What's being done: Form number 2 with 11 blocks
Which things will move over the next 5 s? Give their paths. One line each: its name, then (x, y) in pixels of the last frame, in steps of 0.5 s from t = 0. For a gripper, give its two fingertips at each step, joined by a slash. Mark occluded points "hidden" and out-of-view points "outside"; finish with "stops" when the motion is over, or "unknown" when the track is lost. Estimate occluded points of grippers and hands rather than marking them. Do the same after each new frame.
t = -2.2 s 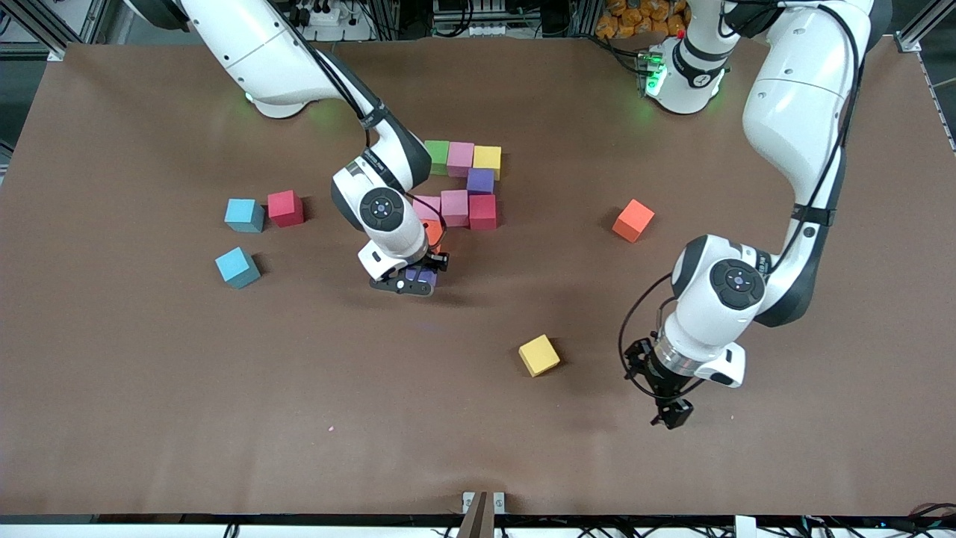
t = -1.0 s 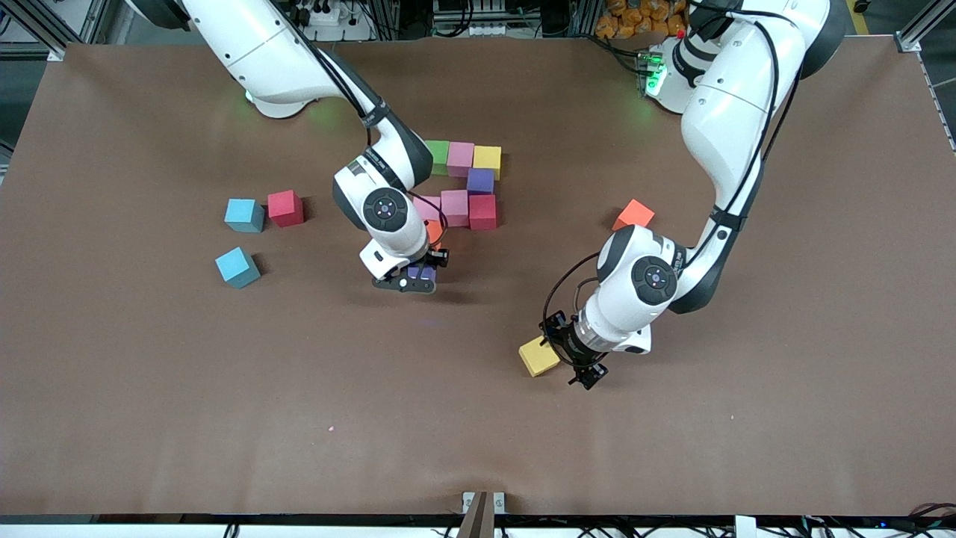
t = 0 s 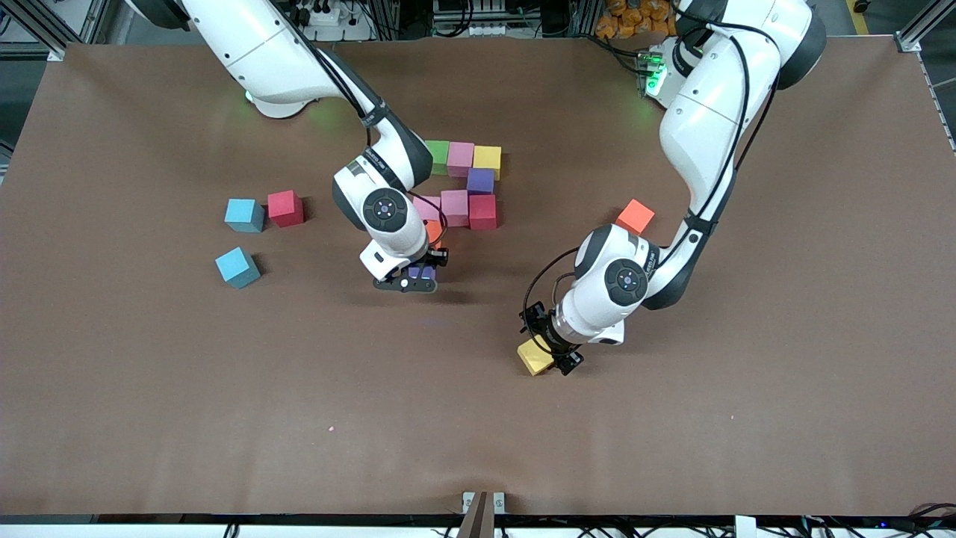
yellow block: (538, 356) (535, 355) (532, 354) (514, 339) (474, 293) (462, 276) (451, 272) stops
robot's left gripper: (549, 365)/(524, 332) (546, 362)/(522, 330) (542, 361)/(526, 340) (523, 355)/(512, 331) (474, 302)/(476, 278) (465, 289)/(472, 266) (452, 287)/(454, 263) (448, 283)/(449, 259) (449, 283)/(450, 259) (448, 283)/(450, 253) (456, 290)/(457, 252)
robot's right gripper: (410, 264)/(433, 265) (402, 262)/(437, 264) (395, 268)/(434, 270) (320, 264)/(368, 263) (203, 258)/(257, 255) (157, 262)/(212, 255) (87, 246)/(143, 246) (43, 216)/(104, 218) (43, 214)/(104, 216) (54, 208)/(114, 209) (47, 208)/(109, 209)

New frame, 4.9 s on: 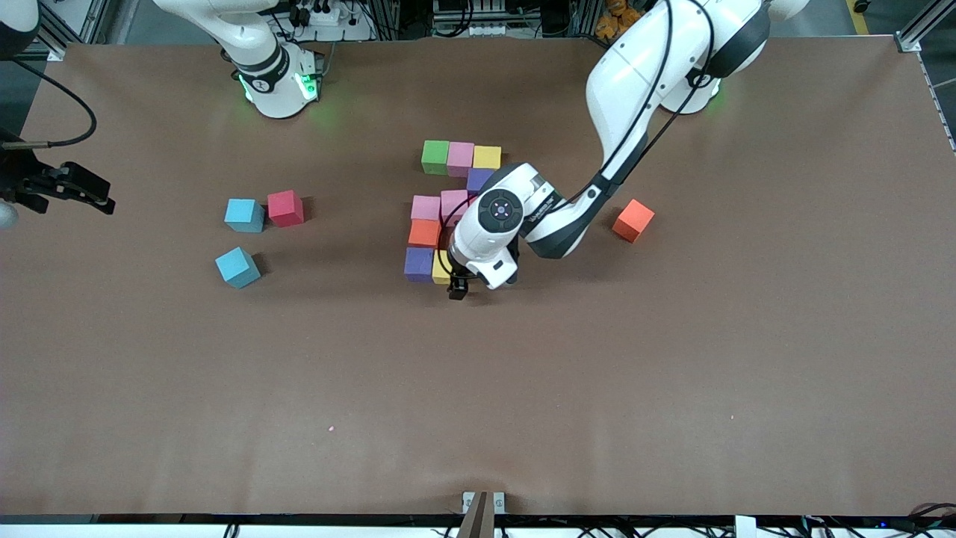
robot's left gripper: (451, 289)/(453, 252) (514, 312)/(508, 266) (620, 348)/(606, 299) (686, 362)/(668, 314) (731, 365)/(709, 319) (761, 361)/(740, 315) (765, 337)/(748, 294) (727, 310)/(712, 269) (662, 294)/(646, 255) (629, 263)/(625, 224) (637, 257)/(643, 220)
robot's right gripper: (49, 208)/(110, 209) (31, 206)/(95, 208) (29, 206)/(92, 208) (27, 205)/(90, 207) (22, 205)/(84, 209) (31, 213)/(93, 214) (31, 215)/(92, 217) (31, 216)/(93, 217) (35, 217)/(96, 218) stops

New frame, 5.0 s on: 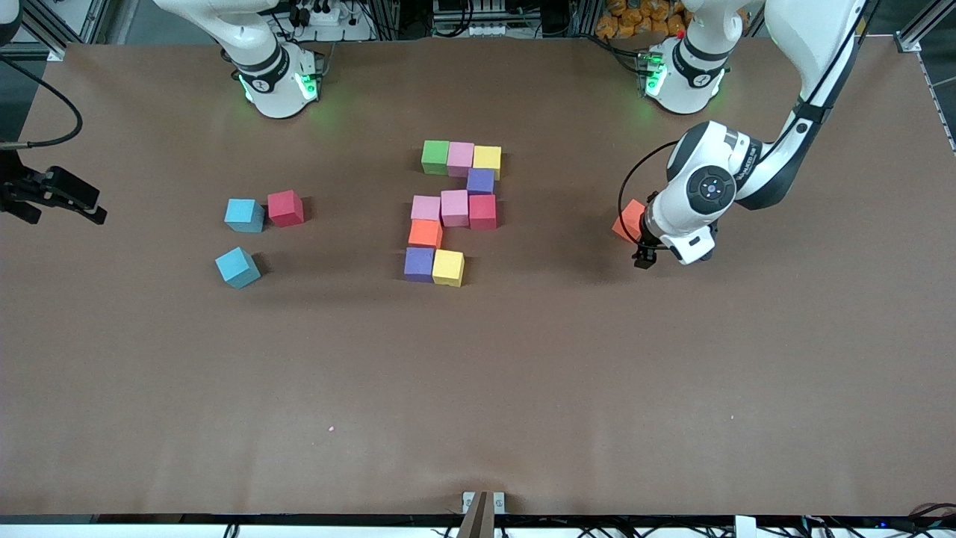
orange block: (633, 220) (633, 220) (632, 221) (633, 222) (636, 237) (610, 266) (571, 299) (525, 307) (499, 295) (485, 285) (480, 281)
robot's left gripper: (637, 257)/(643, 219) (633, 245)/(650, 211) (627, 236)/(645, 205) (625, 233)/(644, 203) (634, 243)/(644, 223) (615, 278)/(622, 254) (570, 313)/(572, 287) (525, 320)/(525, 295) (498, 305)/(499, 281) (482, 293)/(484, 269) (477, 289)/(479, 265)
robot's right gripper: (41, 218)/(102, 219) (44, 218)/(104, 218) (50, 216)/(112, 214) (43, 215)/(105, 214) (36, 205)/(99, 204) (48, 205)/(111, 202) (41, 205)/(102, 203) (40, 192)/(101, 189) (16, 174)/(79, 172) (10, 172)/(73, 172) (8, 172)/(70, 172)

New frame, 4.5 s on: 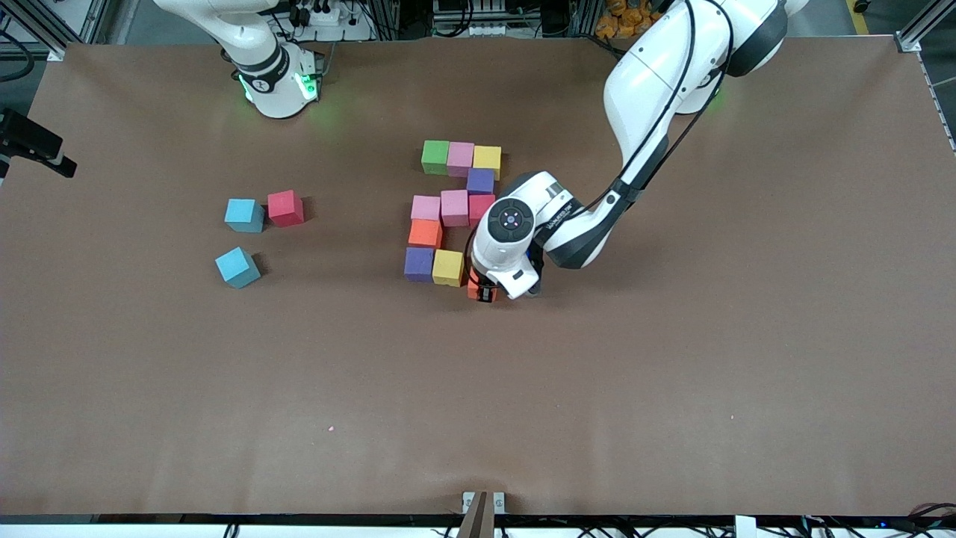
robot's left gripper: (481, 293)/(483, 269) (477, 289)/(479, 265) (474, 286)/(476, 262) (473, 285)/(475, 262) (474, 290)/(476, 254) (488, 299)/(488, 260) (538, 327)/(535, 285) (578, 342)/(576, 298) (631, 359)/(629, 312) (689, 349)/(682, 301) (684, 307)/(689, 261)

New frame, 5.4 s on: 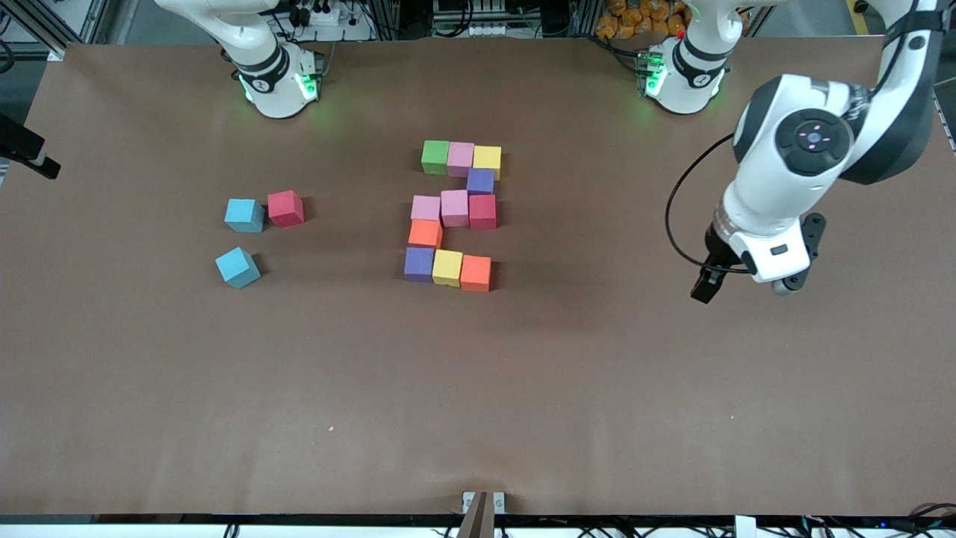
robot's left gripper: (698, 294)/(716, 251) (707, 266)/(743, 234) (700, 239)/(751, 221) (738, 210)/(798, 207) (754, 195)/(817, 191) (754, 186)/(819, 187) (766, 183)/(834, 184) stops
robot's right gripper: outside/(57, 173) outside/(65, 177) (25, 197)/(90, 196) (50, 208)/(113, 205) (50, 208)/(113, 204) (48, 206)/(111, 203) (47, 206)/(110, 203) (45, 203)/(108, 200) (41, 201)/(105, 199) (36, 200)/(99, 198) (25, 199)/(88, 199)

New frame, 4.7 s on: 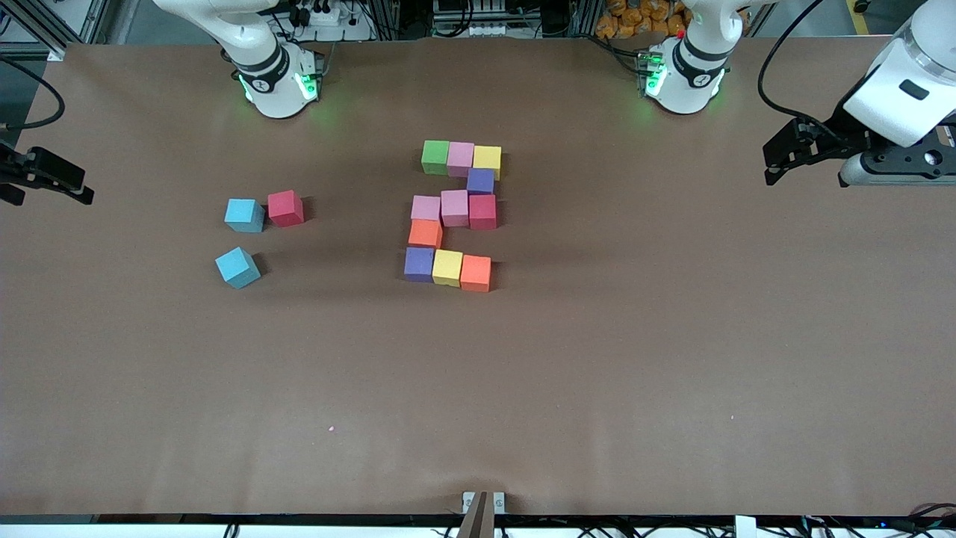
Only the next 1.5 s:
robot's left gripper: (769, 182)/(836, 182) (776, 182)/(843, 181) (795, 181)/(861, 178) (778, 177)/(845, 177)

